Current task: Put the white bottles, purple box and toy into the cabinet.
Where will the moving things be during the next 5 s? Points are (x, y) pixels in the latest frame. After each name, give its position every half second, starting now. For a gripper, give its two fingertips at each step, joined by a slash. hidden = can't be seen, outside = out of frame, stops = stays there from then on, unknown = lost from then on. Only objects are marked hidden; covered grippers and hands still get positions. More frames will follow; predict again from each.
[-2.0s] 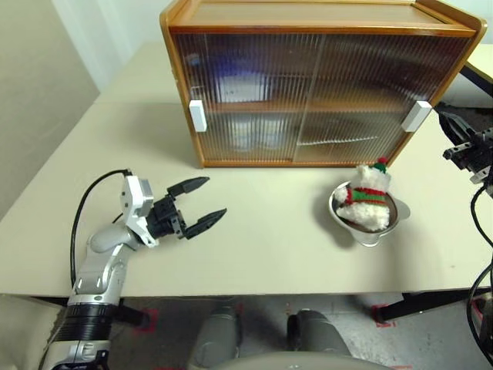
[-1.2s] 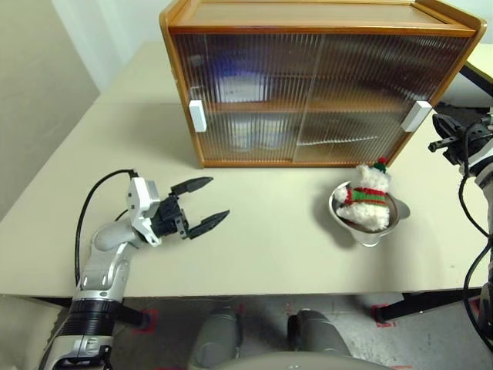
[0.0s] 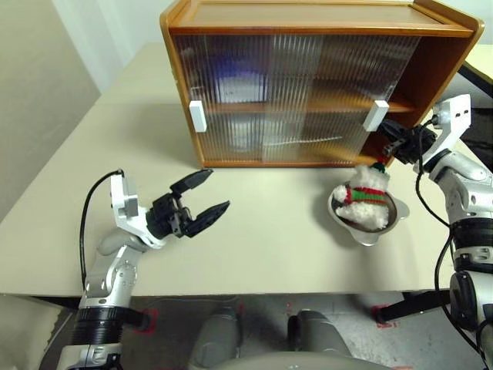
ribbed glass sliding door with white handle: (327, 97) (295, 96) (266, 96) (273, 96) (276, 96) stops
white plush toy with red and green scarf: (364, 197) (364, 197) (363, 197) (373, 201) (376, 202) (376, 202) (374, 203) (379, 188) (385, 121) (390, 78) (388, 70)
steel bowl with tab handles: (366, 211) (365, 211) (364, 211) (373, 216) stops
right gripper: (379, 120)/(377, 124) (350, 119)/(349, 123) (324, 117)/(323, 121) (350, 122)/(344, 131) (381, 151)/(376, 162) (383, 197)/(387, 199) (372, 201)/(375, 203) (380, 184)/(383, 187) (390, 120)/(392, 123) (393, 76)/(394, 81) (388, 68)/(389, 73)

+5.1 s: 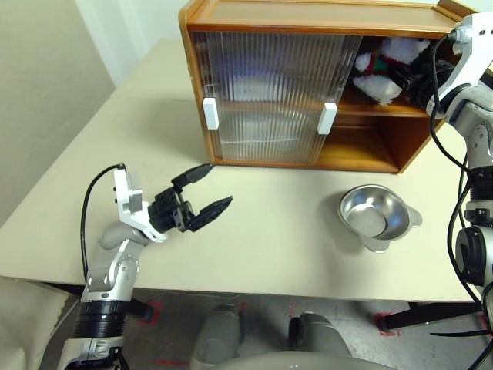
white plush toy with red and green scarf: (387, 69) (379, 76) (377, 80) (375, 82) (374, 82) (373, 83) (372, 84) (374, 83) (374, 83) (369, 81) (366, 80)
steel bowl with tab handles: (377, 217) (378, 217) (378, 217) (376, 216) (374, 215) (370, 207) (364, 184) (357, 157) (355, 149) (355, 140) (349, 135)
right gripper: (387, 68)/(387, 73) (402, 100)/(406, 107) (420, 145)/(424, 149) (421, 187)/(426, 197) (415, 204)/(419, 220) (407, 201)/(408, 205) (401, 175)/(403, 180) (393, 155)/(394, 159) (386, 148)/(386, 153) (385, 142)/(384, 146) (375, 138)/(373, 143)

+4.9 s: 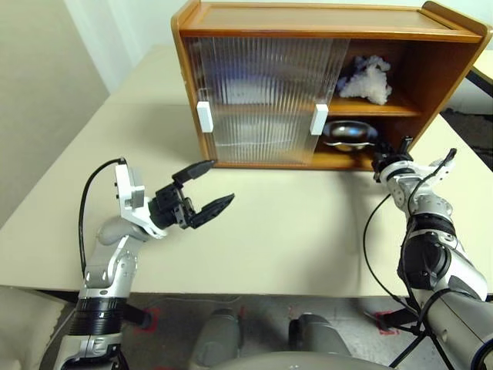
ribbed glass sliding door with white handle: (268, 98) (268, 98) (273, 99) (274, 99) (280, 99) (294, 100) (309, 100) (334, 101) (362, 103) (386, 104) (382, 103)
white plush toy with red and green scarf: (366, 80) (367, 79) (372, 82) (374, 82) (380, 83) (383, 83) (386, 83) (387, 83) (383, 84) (381, 84) (375, 82)
steel bowl with tab handles: (350, 136) (347, 134) (351, 137) (353, 137) (358, 138) (360, 138) (362, 138) (363, 138) (360, 138) (358, 138) (354, 137)
right gripper: (377, 139)/(375, 143) (368, 136)/(363, 146) (371, 156)/(365, 178) (327, 155)/(325, 165) (293, 149)/(294, 152) (313, 138)/(312, 141) (335, 129)/(333, 131) (369, 122)/(367, 124) (403, 121)/(400, 123) (428, 127)/(425, 128) (403, 136)/(400, 138)

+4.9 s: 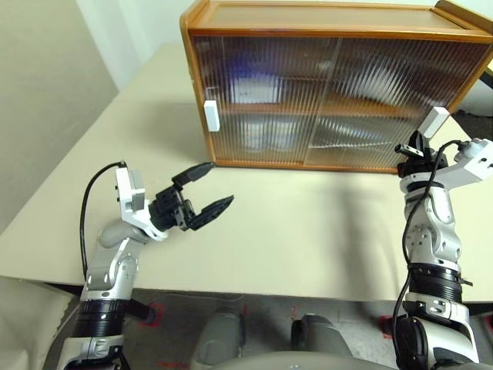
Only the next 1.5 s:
ribbed glass sliding door with white handle: (381, 103) (386, 104) (394, 105) (401, 107)
white plush toy with red and green scarf: (374, 82) (380, 83) (389, 85) (397, 88)
steel bowl with tab handles: (353, 136) (357, 138) (364, 139) (371, 142)
left gripper: (216, 163)/(234, 196) (179, 163)/(203, 184) (126, 164)/(159, 169) (141, 161)/(173, 166)
right gripper: (418, 130)/(415, 132) (378, 158)/(371, 159) (458, 172)/(433, 168) (471, 177)/(448, 172)

